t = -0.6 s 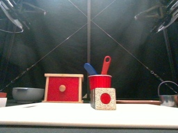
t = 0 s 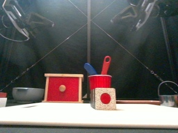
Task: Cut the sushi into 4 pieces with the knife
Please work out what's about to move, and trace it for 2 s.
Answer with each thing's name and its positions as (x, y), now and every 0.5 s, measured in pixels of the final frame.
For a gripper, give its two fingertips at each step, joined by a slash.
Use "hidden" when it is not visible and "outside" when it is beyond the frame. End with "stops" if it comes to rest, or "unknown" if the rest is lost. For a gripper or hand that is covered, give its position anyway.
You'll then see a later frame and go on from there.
left gripper: (35, 38)/(53, 25) (35, 39)/(54, 26) (34, 40)/(53, 27) (34, 41)/(53, 29) (33, 42)/(52, 31)
right gripper: (131, 31)/(111, 21) (104, 47)/(100, 45) (100, 61)/(102, 60) (100, 67)/(104, 67) (100, 72)/(106, 71)

